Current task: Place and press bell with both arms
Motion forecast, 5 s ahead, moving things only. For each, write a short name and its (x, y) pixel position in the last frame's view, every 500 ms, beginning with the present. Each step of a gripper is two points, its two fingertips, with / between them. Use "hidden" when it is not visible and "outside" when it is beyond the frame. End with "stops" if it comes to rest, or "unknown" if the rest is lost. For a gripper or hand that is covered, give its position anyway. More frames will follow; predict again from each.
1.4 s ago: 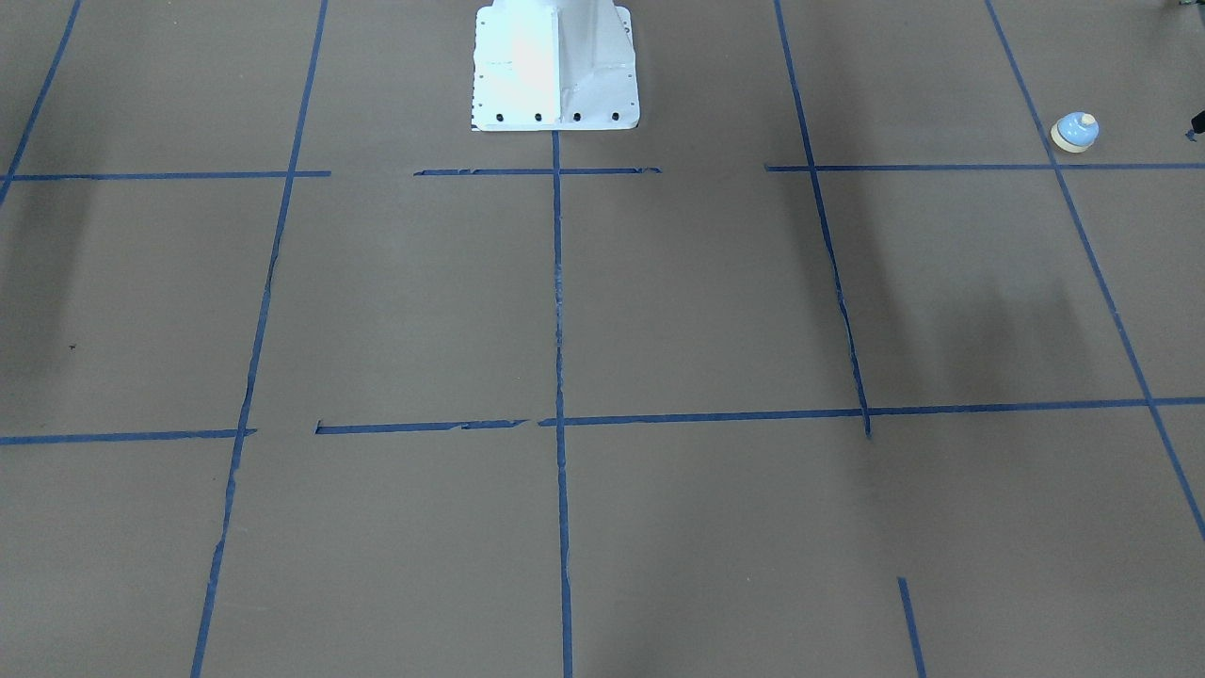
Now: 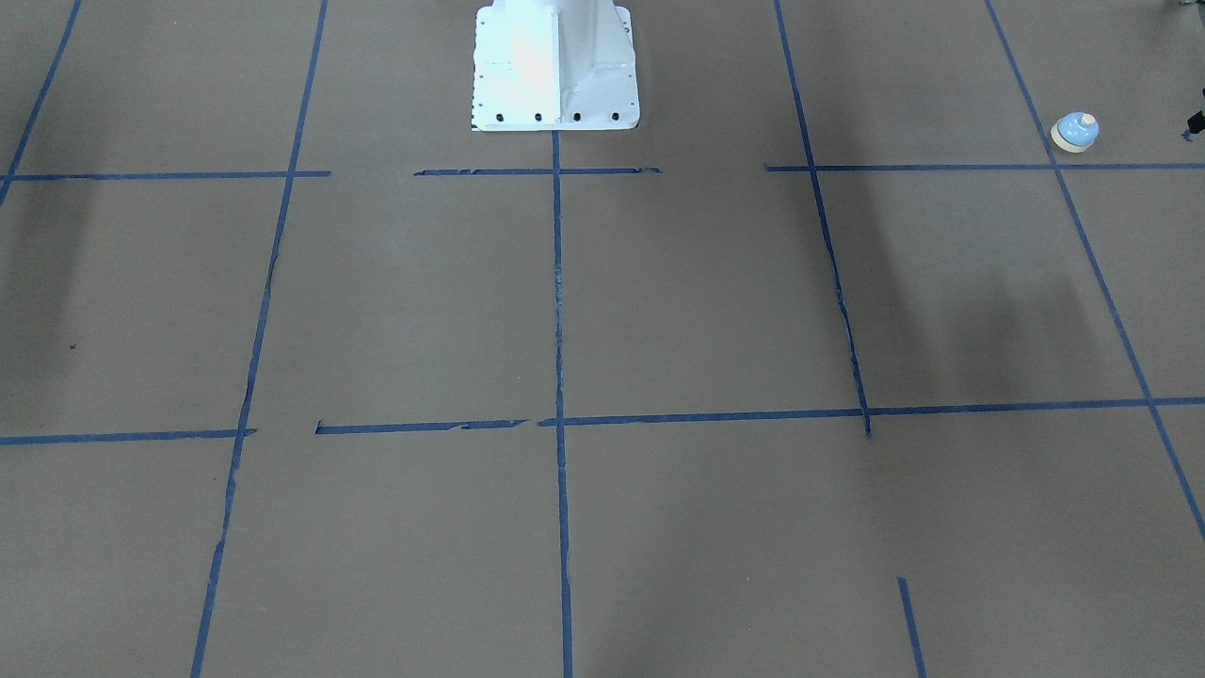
light blue call bell: (1075, 132) (1075, 132) (1075, 132) (1075, 132) (1075, 132) (1075, 132) (1075, 132) (1073, 133) (1072, 133) (1031, 150) (925, 193)
robot's left gripper: outside/(1190, 132) (1203, 151)/(1145, 144) (1157, 156)/(1103, 145) (1136, 160)/(1087, 145) (1122, 144)/(1074, 134) (1100, 132)/(1053, 125) (1102, 122)/(1054, 117) (1102, 129)/(1053, 125) (1097, 130)/(1050, 126) (1073, 140)/(1040, 133) (984, 190)/(951, 182)

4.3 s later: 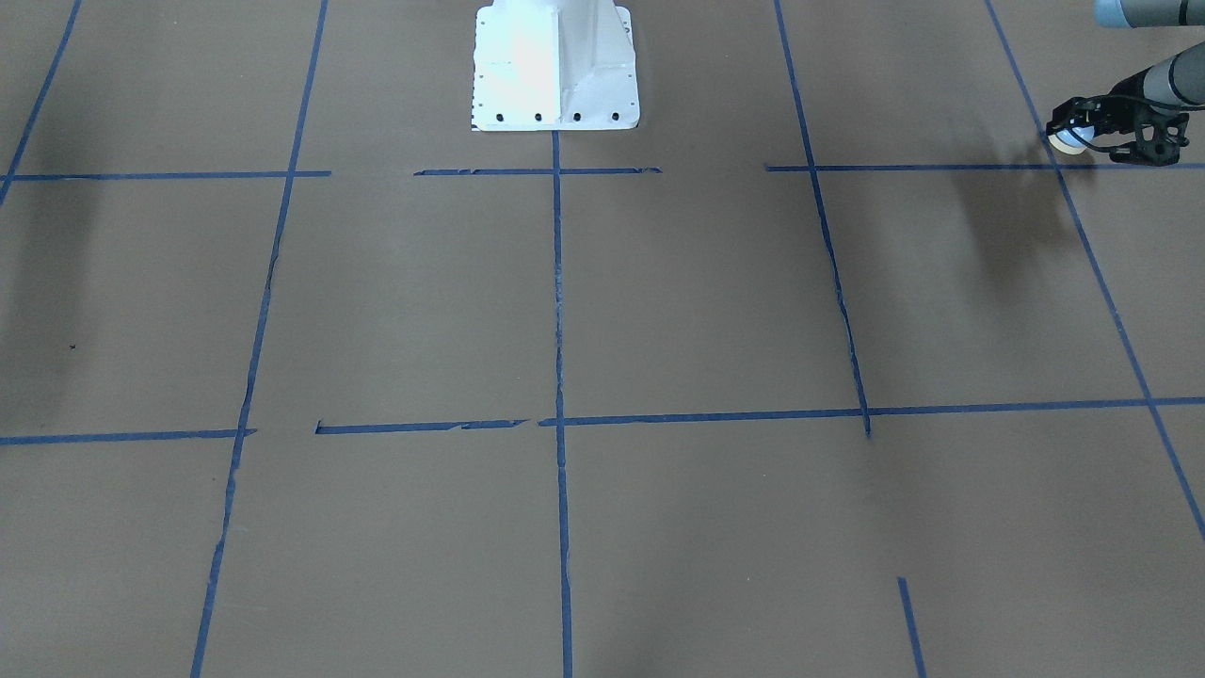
light blue call bell: (1071, 134) (965, 177) (858, 220) (739, 264) (640, 315) (592, 361) (572, 371) (563, 375) stops
robot's left gripper: (1083, 133)/(1049, 129) (1030, 163)/(996, 154) (879, 221)/(846, 215) (748, 259)/(706, 260) (655, 319)/(609, 321) (616, 352)/(570, 353) (594, 365)/(548, 366) (588, 368)/(542, 369) (583, 371)/(537, 371) (589, 374)/(528, 373) (576, 375)/(506, 376)

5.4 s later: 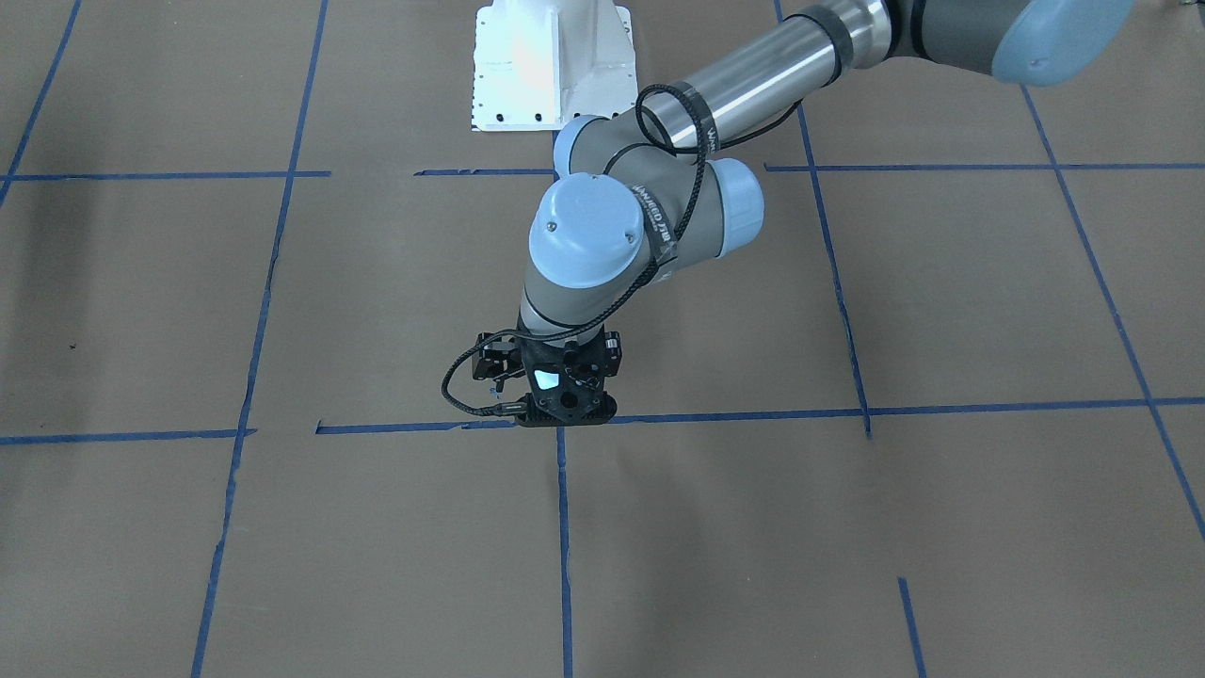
robot's left gripper: (590, 381)/(512, 382) (667, 341)/(591, 338) (761, 295)/(689, 290) (841, 285)/(773, 284) (893, 280)/(824, 277) (895, 276)/(826, 273) (895, 273)/(825, 269) (896, 268)/(826, 264) (900, 264)/(831, 260) (935, 262)/(864, 257) (1078, 242)/(1002, 230)
robot's right gripper: outside (202, 339)/(133, 353) (467, 335)/(399, 340) (572, 350)/(551, 347) (575, 364)/(575, 364) (567, 364)/(567, 364) (562, 368)/(562, 368) (565, 368)/(565, 368) (538, 367)/(538, 367) (338, 332)/(338, 332) (54, 319)/(20, 319)

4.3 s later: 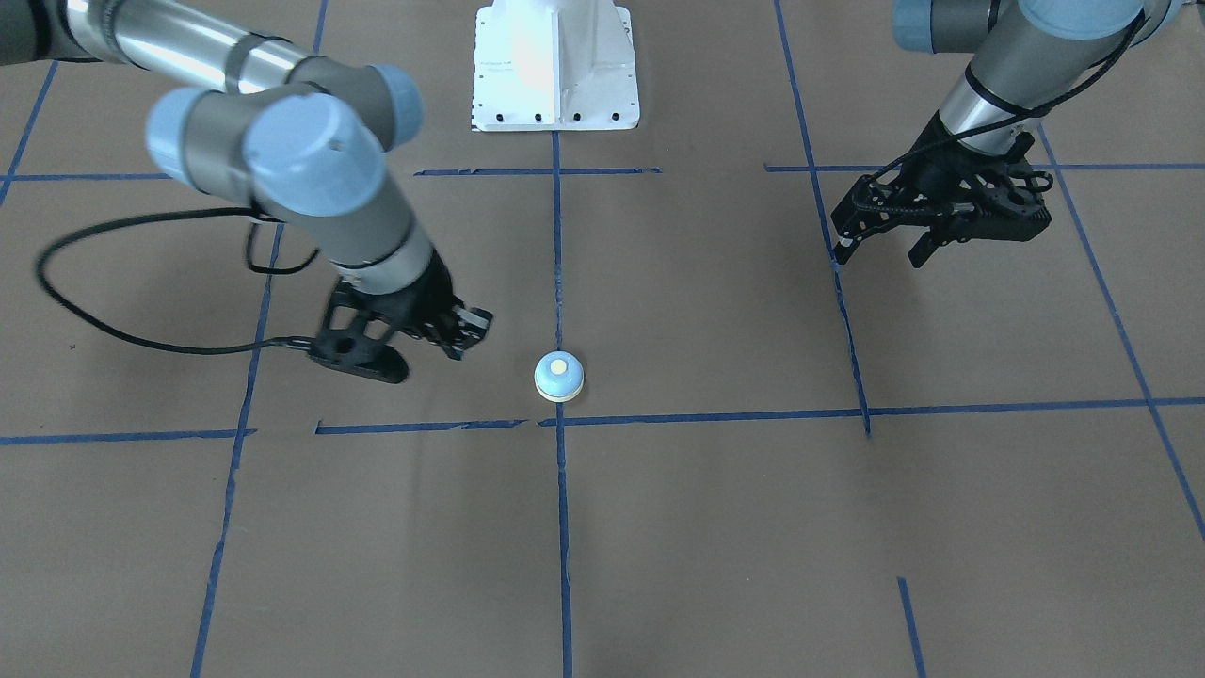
robot's left gripper: (913, 264)/(843, 260) (1009, 253)/(935, 244) (1189, 215)/(1108, 200) outside outside outside stops
robot's right gripper: (434, 347)/(434, 347) (160, 324)/(145, 323) outside outside outside outside outside outside stops

